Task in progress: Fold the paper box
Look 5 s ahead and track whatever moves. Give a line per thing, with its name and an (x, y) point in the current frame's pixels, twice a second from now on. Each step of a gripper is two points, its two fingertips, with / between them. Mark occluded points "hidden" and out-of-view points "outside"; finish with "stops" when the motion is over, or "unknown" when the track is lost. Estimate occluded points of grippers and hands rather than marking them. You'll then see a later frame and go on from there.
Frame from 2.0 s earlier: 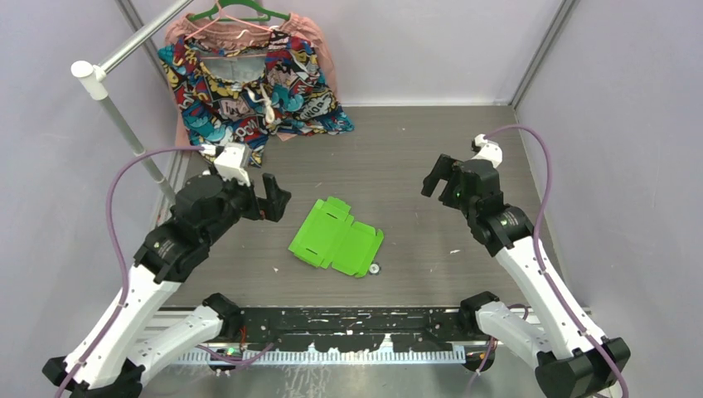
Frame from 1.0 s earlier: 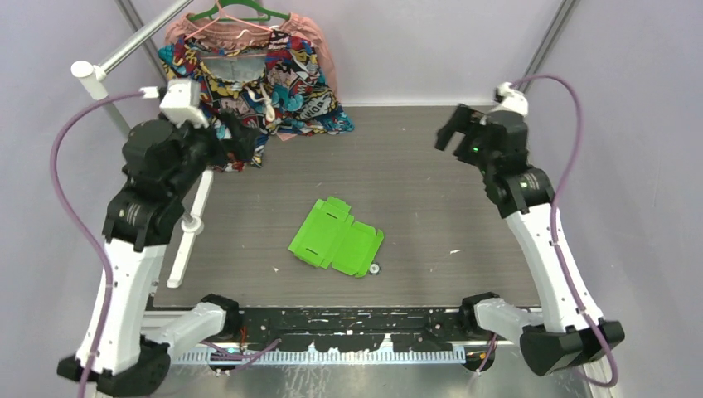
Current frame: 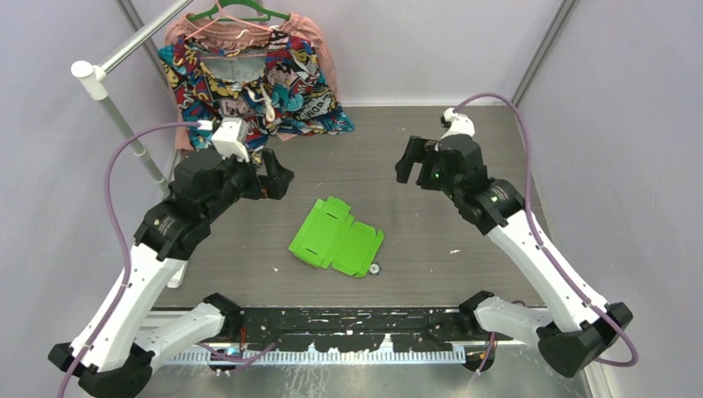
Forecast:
robot's left gripper: (258, 168)/(292, 172) (263, 200)/(296, 199) (256, 210)/(289, 207) (265, 213)/(297, 209) (265, 206)/(297, 202) (270, 213)/(303, 209) (275, 213)/(307, 209) (274, 219)/(305, 215) (278, 221)/(305, 218) (289, 225)/(304, 224) (294, 230)/(304, 229)
robot's right gripper: (398, 166)/(432, 170) (401, 198)/(432, 204) (395, 209)/(425, 217) (399, 208)/(429, 218) (396, 215)/(426, 224) (380, 234)/(399, 243) (369, 233)/(387, 242) (363, 244)/(381, 252) (364, 246)/(380, 253) (363, 243)/(375, 249) (364, 237)/(373, 241)

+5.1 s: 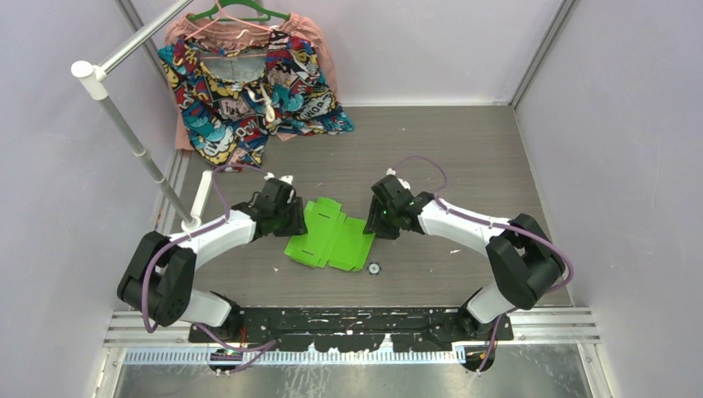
robot's left gripper: (295, 231)/(306, 230) (294, 230)/(305, 229) (287, 223)/(298, 222) (292, 225)/(309, 223) (300, 225)/(309, 224) (302, 227)/(309, 226) stops
robot's right gripper: (366, 231)/(377, 234) (378, 221)/(381, 221) (357, 240)/(357, 240) (354, 245)/(354, 245) (351, 244)/(352, 244) (348, 245)/(348, 245) (346, 245)/(346, 245) (345, 245)/(346, 245) (345, 244)/(345, 244) (346, 244)/(347, 244) (353, 235)/(354, 235)

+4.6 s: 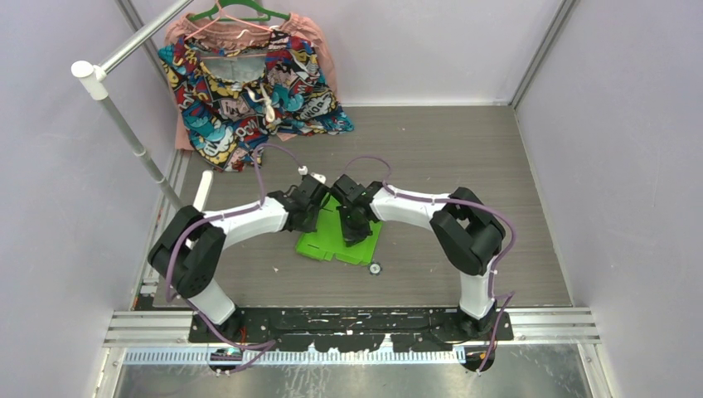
green paper box: (339, 232) (339, 231) (340, 230) (340, 229) (342, 229) (346, 227) (346, 227) (345, 224) (341, 221) (338, 217) (340, 214)
robot's left gripper: (306, 226)/(307, 227) (306, 228)/(307, 228) (306, 227)/(307, 228) (308, 228)/(309, 228) (310, 228)/(311, 228) (316, 227)/(317, 227) (317, 227)/(317, 227) (317, 227)/(318, 227) (318, 225)/(318, 225) (324, 222)/(325, 222) (326, 222)/(327, 222)
robot's right gripper: (348, 245)/(349, 245) (357, 223)/(358, 223) (375, 229)/(384, 230) (379, 228)/(393, 230) (377, 232)/(392, 235) (370, 231)/(383, 234) (376, 232)/(378, 233) (375, 227)/(376, 228) (353, 213)/(354, 213) (339, 207)/(340, 207) (333, 206)/(334, 206)

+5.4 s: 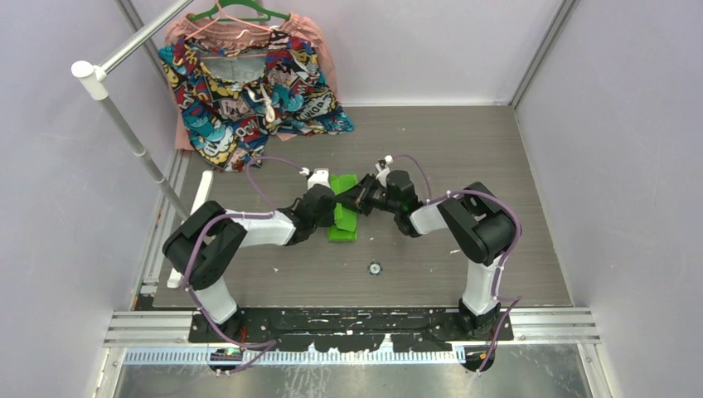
green paper box: (344, 208) (358, 211) (366, 215) (376, 216) (385, 217) (386, 216) (384, 215) (381, 213) stops
robot's left gripper: (332, 217)/(333, 217) (344, 216)/(345, 216) (354, 219)/(355, 219) (355, 220)/(356, 220) (355, 220)/(356, 220) (355, 219)/(356, 219) (357, 218)/(358, 218) stops
robot's right gripper: (332, 200)/(332, 200) (339, 192)/(347, 199) (348, 197)/(364, 206) (361, 191)/(378, 200) (420, 208)/(427, 212) (441, 240)/(447, 243) (410, 225)/(413, 228) (392, 225)/(396, 227) (390, 224)/(393, 226) (398, 217)/(401, 218) (391, 215)/(394, 216)

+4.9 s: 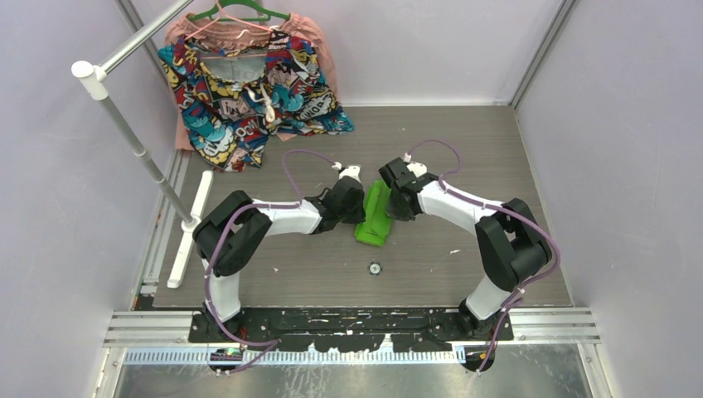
robot's left gripper: (362, 217)/(363, 217) (362, 217)/(363, 217) (362, 217)/(362, 217) (360, 216)/(361, 216) (360, 216)/(360, 217) (352, 225)/(356, 226) (352, 225)/(357, 226) (350, 226)/(355, 226) (349, 226)/(353, 226) (347, 226)/(351, 226) (343, 226)/(347, 227)
robot's right gripper: (393, 216)/(396, 217) (385, 215)/(387, 216) (381, 216)/(383, 216) (380, 214)/(383, 215) (389, 206)/(393, 207) (393, 208)/(398, 209) (391, 205)/(399, 207) (374, 201)/(383, 202) (376, 213)/(384, 213) (382, 222)/(390, 222) (380, 225)/(386, 225)

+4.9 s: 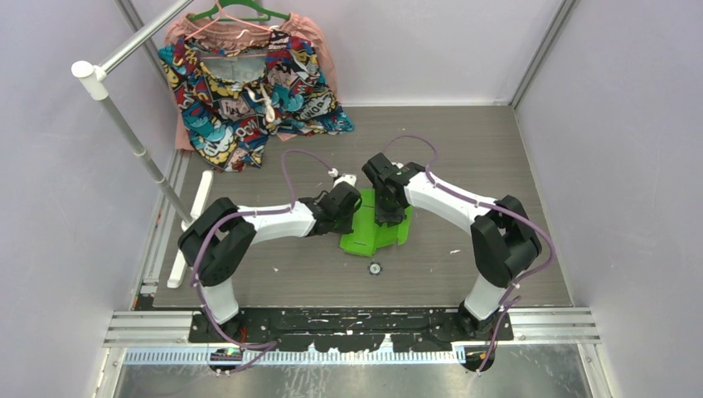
green paper box: (376, 222) (372, 224) (368, 225) (368, 225) (372, 224) (372, 224) (373, 224) (374, 223) (371, 218) (363, 210) (360, 205)
robot's left gripper: (344, 226)/(348, 226) (337, 228)/(347, 230) (324, 233)/(339, 235) (316, 213)/(324, 213) (299, 229)/(308, 226) (299, 229)/(308, 227) (299, 229)/(307, 227) (299, 229)/(307, 227) (299, 230)/(307, 227) (299, 227)/(307, 225) (299, 223)/(318, 216)
robot's right gripper: (381, 225)/(388, 225) (373, 230)/(378, 229) (370, 228)/(375, 227) (358, 231)/(364, 229) (339, 241)/(347, 239) (332, 240)/(342, 237) (333, 241)/(343, 238) (336, 246)/(343, 244) (340, 242)/(340, 242) (334, 223)/(334, 223) (338, 200)/(338, 200)

